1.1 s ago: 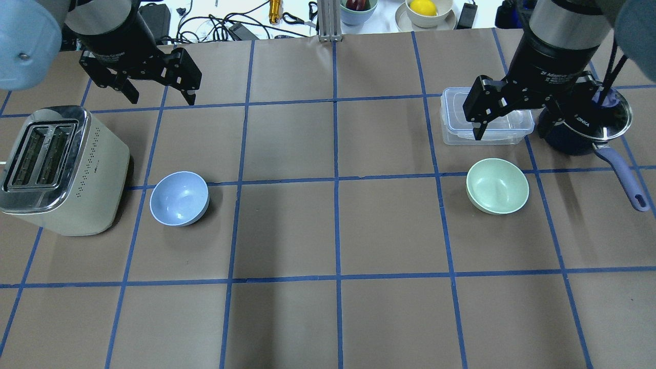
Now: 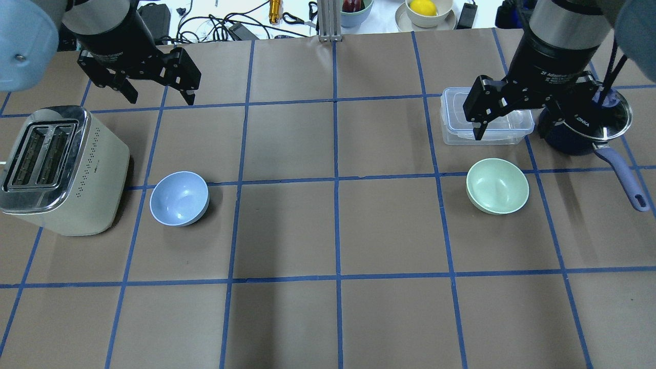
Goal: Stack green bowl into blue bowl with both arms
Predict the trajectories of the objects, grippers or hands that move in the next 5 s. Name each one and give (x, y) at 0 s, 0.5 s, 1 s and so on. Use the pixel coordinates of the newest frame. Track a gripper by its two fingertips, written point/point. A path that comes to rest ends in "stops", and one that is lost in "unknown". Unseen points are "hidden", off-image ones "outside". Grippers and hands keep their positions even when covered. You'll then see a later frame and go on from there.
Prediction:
blue bowl: (179, 199) (179, 199) (179, 199) (179, 199) (179, 199) (179, 199) (179, 199) (195, 193) (230, 180) (266, 167) (303, 169)
robot's left gripper: (138, 99)/(190, 100) (139, 102)/(191, 104) (143, 110)/(195, 111) (147, 116)/(197, 117) (168, 152)/(212, 153) (190, 191)/(228, 194) (194, 201)/(229, 204) (202, 202)/(220, 204) (215, 191)/(217, 191) (286, 160)/(288, 160) (331, 164)/(333, 164)
robot's right gripper: (478, 136)/(536, 135) (478, 136)/(536, 135) (478, 136)/(536, 135) (478, 135)/(536, 134) (490, 126)/(545, 127) (507, 125)/(555, 129) (506, 155)/(546, 161) (496, 170)/(534, 177) (494, 177)/(527, 182) (509, 186)/(513, 187) (515, 191)/(516, 191)

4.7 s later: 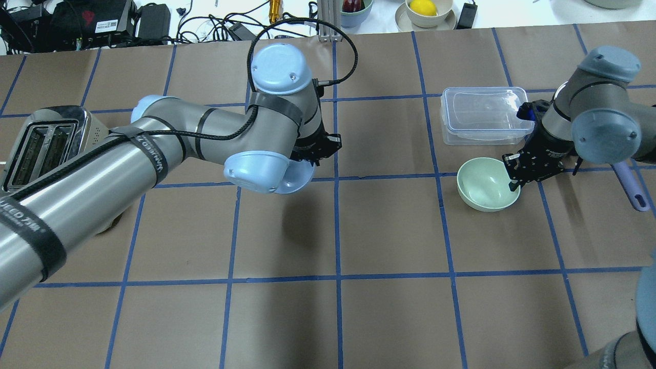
blue bowl: (285, 168) (314, 169) (328, 169) (334, 167) stops
green bowl: (489, 184) (493, 188) (494, 184) (464, 169) (432, 157) (394, 155) (356, 153) (335, 152) (337, 158) stops
robot's left gripper: (313, 161)/(315, 161) (344, 160)/(345, 160) (355, 159)/(361, 158) (285, 134)/(322, 133) (189, 102)/(230, 103) (154, 96)/(201, 98) (127, 103)/(179, 101) (125, 100)/(178, 97) stops
robot's right gripper: (512, 188)/(513, 189) (517, 193)/(519, 193) (517, 184)/(518, 184) (503, 171)/(505, 171) (449, 160)/(451, 160) (388, 161)/(390, 161) (364, 159)/(365, 159) (362, 162)/(364, 162) (361, 158)/(374, 160) (391, 121)/(431, 130) (445, 127)/(494, 130)

